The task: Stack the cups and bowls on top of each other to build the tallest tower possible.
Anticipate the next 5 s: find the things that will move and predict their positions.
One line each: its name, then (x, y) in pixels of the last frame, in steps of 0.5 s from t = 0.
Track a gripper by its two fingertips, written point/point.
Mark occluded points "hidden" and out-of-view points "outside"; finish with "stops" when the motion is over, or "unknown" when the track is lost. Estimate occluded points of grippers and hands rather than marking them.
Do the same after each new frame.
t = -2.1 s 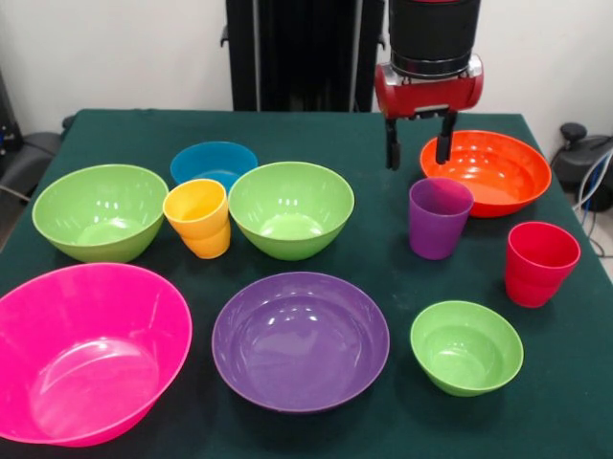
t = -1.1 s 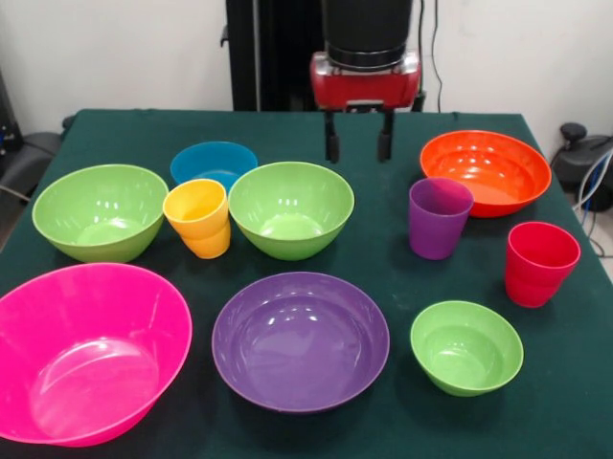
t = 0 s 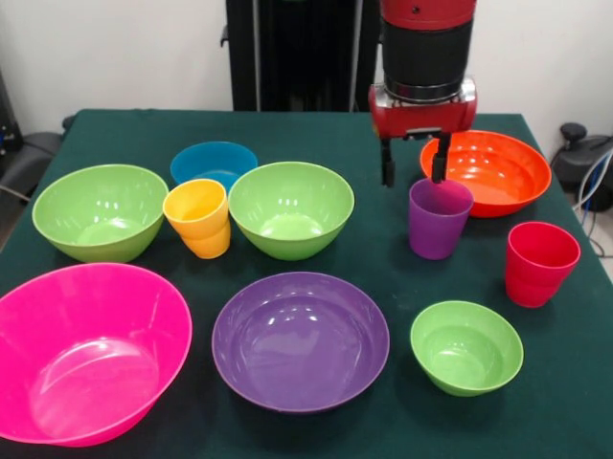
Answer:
large green bowl: (291, 209) (291, 209) (291, 209) (295, 208) (304, 202) (281, 206) (283, 188) (302, 165) (337, 154) (362, 138) (378, 119)
yellow cup: (198, 217) (198, 217) (198, 217) (200, 217) (203, 218) (186, 219) (182, 222) stops
large green bowl: (101, 213) (101, 213) (101, 213) (101, 213) (98, 213) (87, 214) stops
gripper: (427, 182)/(390, 184) (427, 187)/(391, 189) (385, 194)/(351, 194) (375, 208)/(343, 207) (369, 225)/(341, 224) (340, 227)/(334, 226) (337, 193)/(337, 193) (357, 171)/(357, 171) (396, 160)/(396, 160) (425, 151)/(425, 151) (428, 132)/(428, 132)

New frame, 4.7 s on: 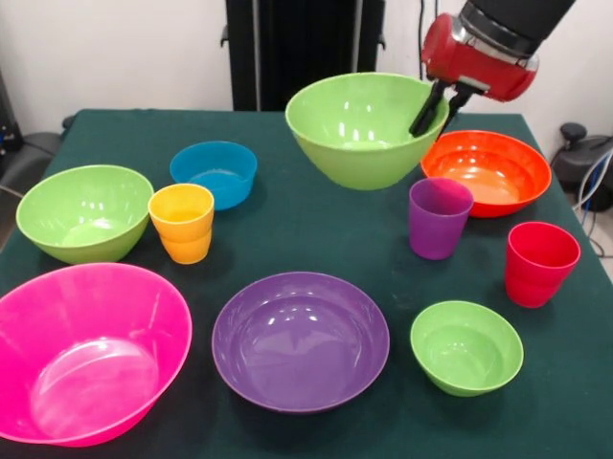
large green bowl: (367, 129) (385, 113) (424, 119) (440, 142) (420, 162) (402, 167) (399, 164) (402, 159) (420, 149) (436, 147) (443, 152)
gripper: (426, 144)/(426, 144) (435, 126)/(435, 126) (484, 130)/(484, 130) (511, 153)/(511, 153) (479, 176)/(479, 176) (452, 186)/(452, 186) (451, 184)/(451, 184) (452, 179)/(452, 179) (471, 169)/(471, 169) (492, 163)/(492, 163) (501, 170)/(501, 170)

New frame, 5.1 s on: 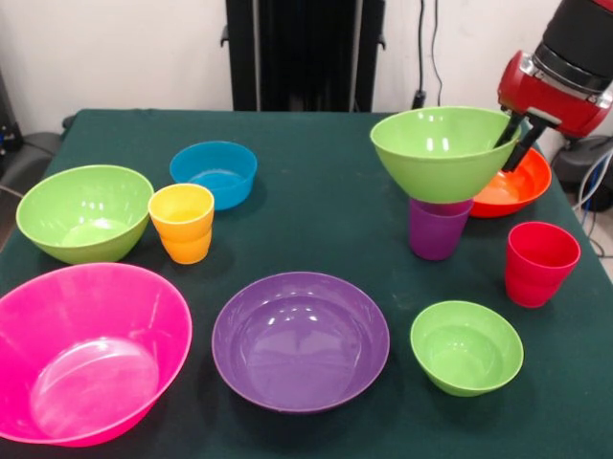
large green bowl: (444, 153) (444, 161) (446, 165) stops
gripper: (501, 170)/(501, 170) (502, 174)/(502, 174) (496, 189)/(496, 189) (495, 187)/(495, 187) (495, 187)/(495, 187) (495, 187)/(495, 187) (495, 187)/(495, 187) (509, 195)/(480, 179) (511, 193)/(481, 176) (545, 153)/(510, 136) (577, 108)/(535, 91)

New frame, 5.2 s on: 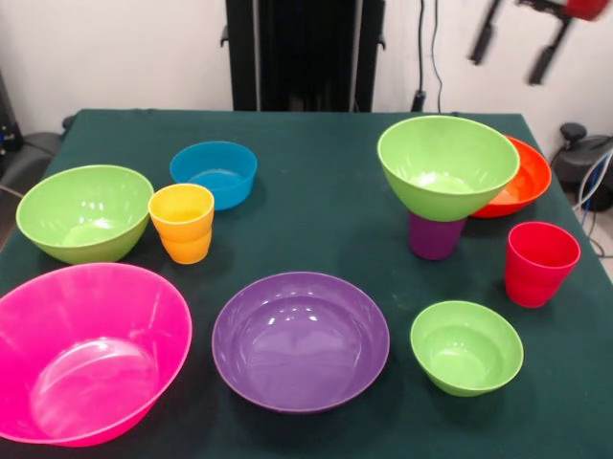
yellow cup: (182, 223) (182, 223) (182, 223) (182, 223) (182, 223) (182, 223) (182, 223) (182, 223) (185, 221) (189, 218) (204, 210)
gripper: (543, 88)/(500, 72) (371, 79)/(330, 65) (263, 97)/(222, 91) (251, 167)/(213, 163) (284, 212)/(248, 211) (290, 216)/(254, 216) (277, 205)/(239, 204) (228, 198)/(191, 196) (209, 197)/(175, 195) (240, 191)/(208, 191) (253, 206)/(222, 207)

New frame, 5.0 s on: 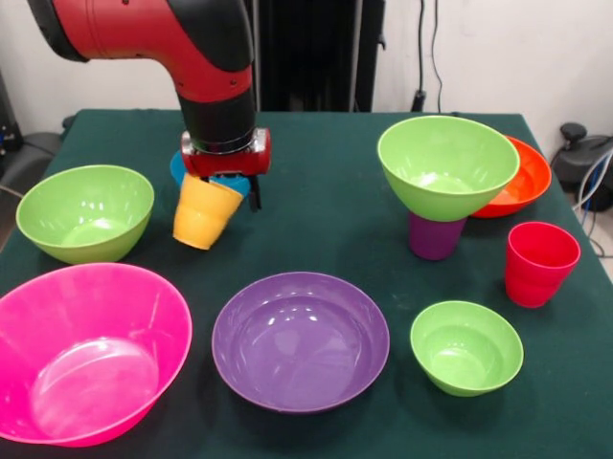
yellow cup: (204, 210) (193, 207) (192, 207) (211, 193) (249, 150) (297, 99) (326, 63) (340, 46) (356, 36) (400, 32) (434, 38)
gripper: (253, 208)/(223, 209) (235, 211)/(227, 212) (229, 210)/(223, 210) (241, 184)/(241, 184) (275, 143)/(275, 143) (324, 85)/(324, 85) (354, 45)/(354, 45) (370, 29)/(370, 29) (381, 17)/(381, 17) (427, 15)/(427, 15) (461, 14)/(461, 14)

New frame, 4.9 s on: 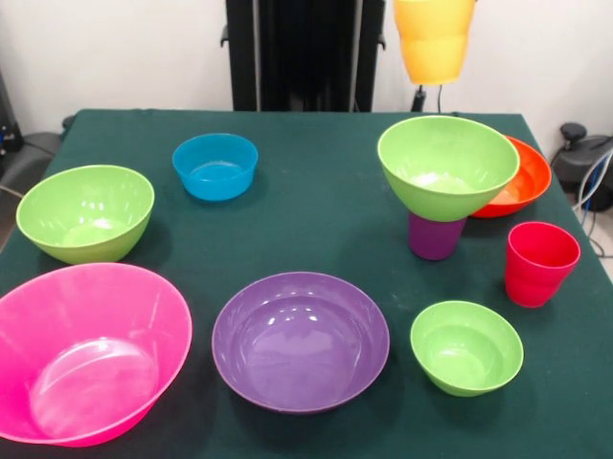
yellow cup: (434, 34) (437, 51) (436, 70) (447, 84) (465, 112) (440, 120) (427, 126) (427, 132) (435, 128) (447, 126) (451, 135)
gripper: (458, 13)/(458, 13) (464, 26)/(464, 26) (459, 49)/(459, 49) (468, 63)/(468, 63) (487, 90)/(487, 90) (466, 101)/(466, 101) (450, 108)/(450, 108) (452, 115)/(452, 115) (457, 112)/(457, 112) (471, 109)/(471, 109) (474, 122)/(474, 122)

